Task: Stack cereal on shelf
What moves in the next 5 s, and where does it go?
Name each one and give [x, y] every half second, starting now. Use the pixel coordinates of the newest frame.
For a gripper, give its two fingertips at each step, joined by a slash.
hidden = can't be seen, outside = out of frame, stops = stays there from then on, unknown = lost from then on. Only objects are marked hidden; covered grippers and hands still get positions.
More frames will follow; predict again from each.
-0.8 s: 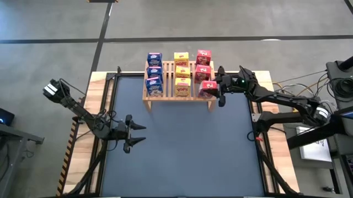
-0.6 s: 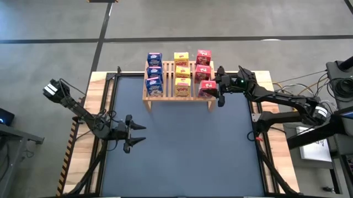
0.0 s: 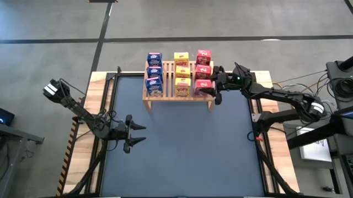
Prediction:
robot's left gripper: [146, 129]/[146, 138] [146, 129]/[146, 138] [146, 129]/[146, 138] [146, 129]/[146, 138] [146, 129]/[146, 138] [146, 129]/[146, 138] [146, 130]/[146, 139] [143, 126]/[143, 136] [131, 111]/[132, 116] [130, 115]/[130, 115] [135, 120]/[135, 120]
robot's right gripper: [199, 89]/[199, 82] [200, 89]/[200, 82] [202, 88]/[202, 83] [203, 87]/[203, 81] [204, 87]/[204, 82] [204, 88]/[204, 79] [207, 86]/[208, 77] [219, 84]/[220, 75] [226, 92]/[226, 91] [225, 103]/[225, 103] [223, 107]/[223, 107]

